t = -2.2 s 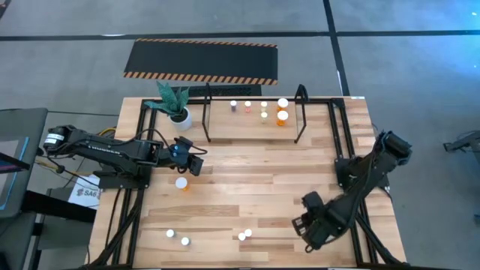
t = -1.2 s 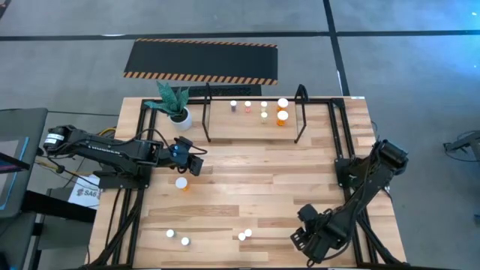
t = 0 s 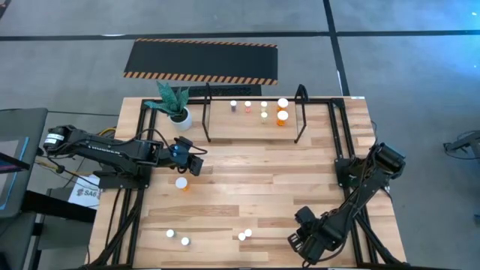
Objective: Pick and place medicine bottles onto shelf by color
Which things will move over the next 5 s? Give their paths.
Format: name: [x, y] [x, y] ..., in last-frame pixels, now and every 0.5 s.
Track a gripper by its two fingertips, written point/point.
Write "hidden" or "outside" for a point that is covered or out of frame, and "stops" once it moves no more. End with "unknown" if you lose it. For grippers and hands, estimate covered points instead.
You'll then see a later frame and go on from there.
robot's right gripper: [301, 232]/[306, 229] [291, 214]/[295, 210] [271, 174]/[275, 170] [261, 149]/[266, 147] [262, 136]/[267, 134] [262, 134]/[267, 132] stops

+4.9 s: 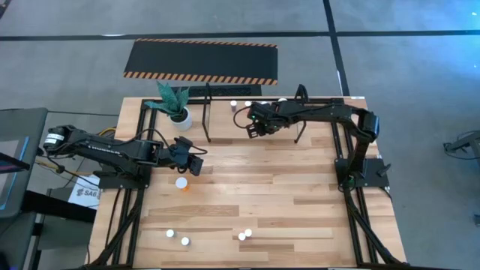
robot's right gripper: [261, 131]/[266, 130] [261, 130]/[266, 129] [259, 130]/[267, 128] [261, 132]/[271, 129] [272, 139]/[278, 137] [280, 142]/[283, 139] [287, 146]/[288, 141] [292, 150]/[293, 144] [291, 151]/[292, 146] [291, 156]/[292, 150] [291, 158]/[293, 153]

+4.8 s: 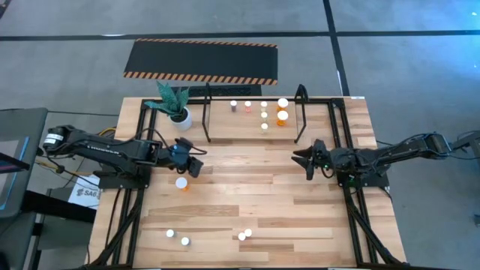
robot's left gripper: [201, 161]/[203, 163] [204, 170]/[205, 172] [207, 155]/[209, 157] [201, 156]/[204, 155] [197, 169]/[201, 168] [185, 169]/[188, 167] [176, 179]/[179, 176] [176, 177]/[180, 173] [177, 176]/[182, 171] [179, 174]/[183, 172] [181, 178]/[185, 175]

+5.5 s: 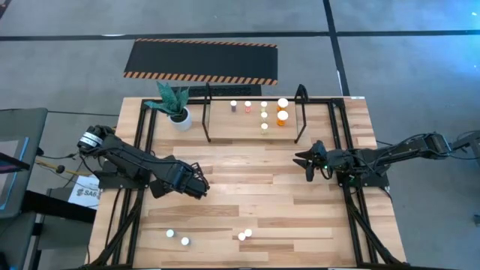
robot's left gripper: [176, 182]/[185, 178] [177, 186]/[186, 181] [178, 187]/[187, 181] [184, 179]/[191, 171] [185, 176]/[188, 163] [183, 174]/[186, 156] [177, 165]/[185, 149] [174, 156]/[192, 160] [176, 162]/[189, 173] [180, 162]/[190, 171] [184, 162]/[191, 167]

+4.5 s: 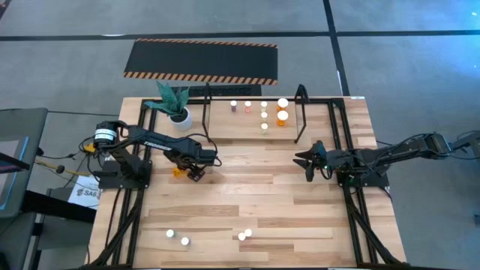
large orange medicine bottle: [179, 170] [181, 171] [197, 161] hidden [244, 155] [251, 163] stops
robot's left gripper: [180, 162]/[190, 171] [184, 162]/[191, 167] [201, 153]/[208, 158] [229, 145]/[236, 152] [245, 148]/[251, 155] [253, 157]/[258, 164] [260, 159]/[265, 166] [259, 158]/[263, 165] [256, 158]/[262, 164] [255, 157]/[264, 167] [253, 149]/[264, 163]

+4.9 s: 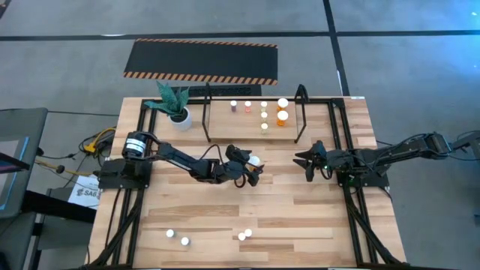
robot's left gripper: [252, 151]/[264, 163] [254, 141]/[267, 153] [242, 147]/[259, 150] [245, 155]/[262, 152] [244, 162]/[260, 156] [245, 166]/[259, 154] [250, 171]/[261, 157] [250, 171]/[259, 160] [254, 168]/[259, 162] [259, 166]/[263, 160] [259, 163]/[263, 156]

